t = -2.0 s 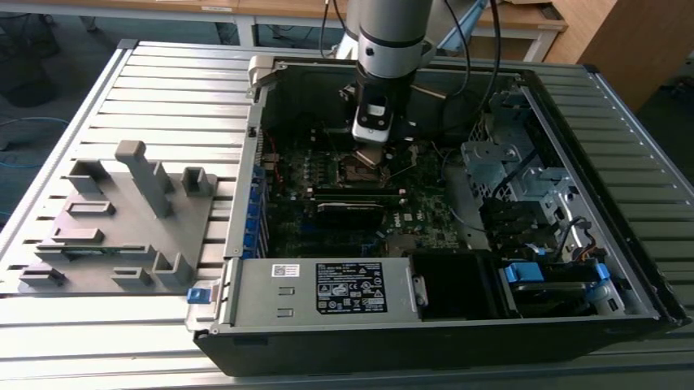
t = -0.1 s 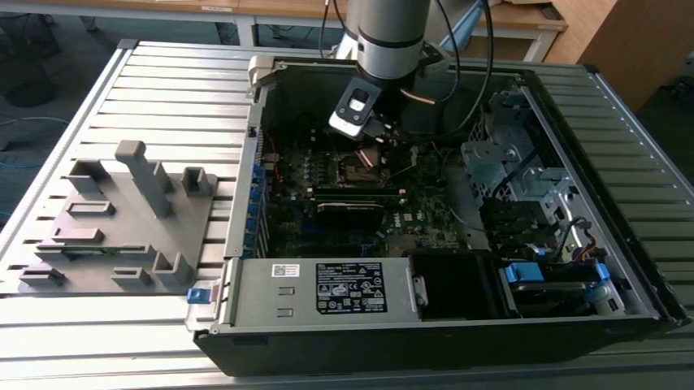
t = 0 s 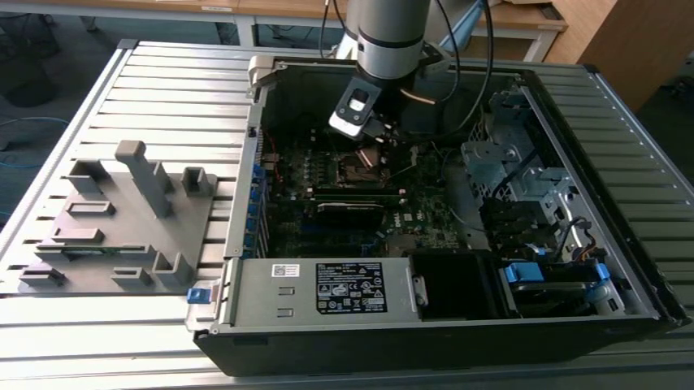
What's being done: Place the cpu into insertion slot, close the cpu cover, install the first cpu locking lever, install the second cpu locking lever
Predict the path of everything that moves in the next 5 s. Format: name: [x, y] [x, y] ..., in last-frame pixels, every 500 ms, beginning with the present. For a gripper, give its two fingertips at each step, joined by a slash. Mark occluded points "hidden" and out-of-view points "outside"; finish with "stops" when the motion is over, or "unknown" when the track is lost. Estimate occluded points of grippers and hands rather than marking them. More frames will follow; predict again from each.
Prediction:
gripper: [383, 166]/[370, 148] [382, 167]/[371, 148] [382, 168]/[373, 148] [381, 169]/[374, 149] [380, 170]/[375, 150] [378, 170]/[374, 150] [374, 170]/[371, 150] [371, 170]/[368, 150] [368, 172]/[365, 151] stops

